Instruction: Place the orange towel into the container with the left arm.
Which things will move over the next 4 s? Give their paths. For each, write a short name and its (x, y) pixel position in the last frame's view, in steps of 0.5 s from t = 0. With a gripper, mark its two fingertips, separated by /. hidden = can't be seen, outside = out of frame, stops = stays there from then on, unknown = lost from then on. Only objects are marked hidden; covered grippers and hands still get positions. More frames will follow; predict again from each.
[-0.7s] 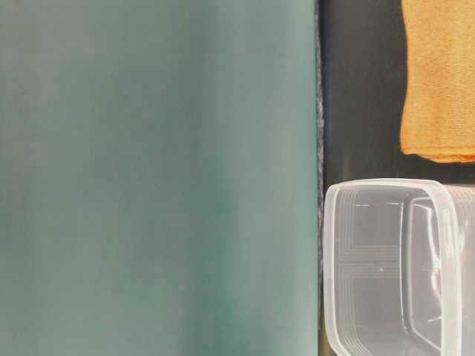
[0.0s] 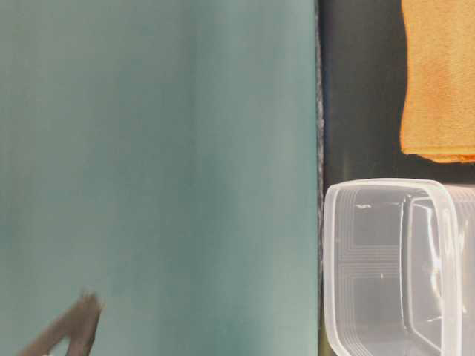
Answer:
orange towel: (441, 80) (441, 80) (441, 80) (441, 80) (442, 82) (332, 139) (250, 226) (305, 271) (314, 272)
robot gripper: (89, 294)/(98, 298) (234, 194)/(240, 202) (378, 95)/(381, 105) (470, 34)/(471, 46) (467, 44)/(467, 54) (332, 123)/(333, 130) (231, 231)/(233, 238) (285, 281)/(288, 291) (293, 280)/(296, 290)

